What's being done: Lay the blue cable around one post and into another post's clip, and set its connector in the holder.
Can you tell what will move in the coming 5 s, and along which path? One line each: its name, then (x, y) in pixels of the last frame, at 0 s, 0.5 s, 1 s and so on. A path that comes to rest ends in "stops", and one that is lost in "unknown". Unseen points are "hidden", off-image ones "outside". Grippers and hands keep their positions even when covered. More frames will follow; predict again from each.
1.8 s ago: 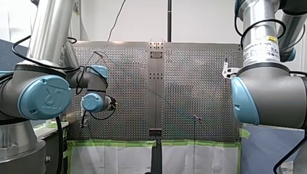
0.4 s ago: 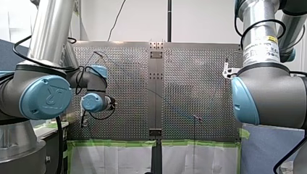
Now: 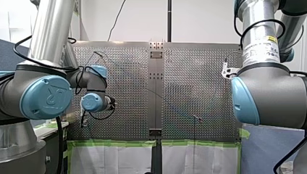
robot's right gripper: (228, 73) (228, 73) (227, 73) (226, 73) (225, 73) (224, 73) (223, 74) stops

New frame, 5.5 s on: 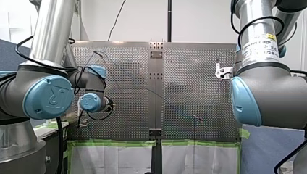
robot's right gripper: (223, 75) (223, 77) (222, 78) (222, 80) (220, 80) (211, 79) (202, 81) (192, 83) (184, 86) (176, 93) (167, 94)

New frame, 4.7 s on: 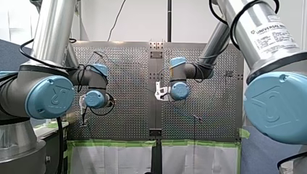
robot's right gripper: (173, 95) (162, 95) (163, 97) stops

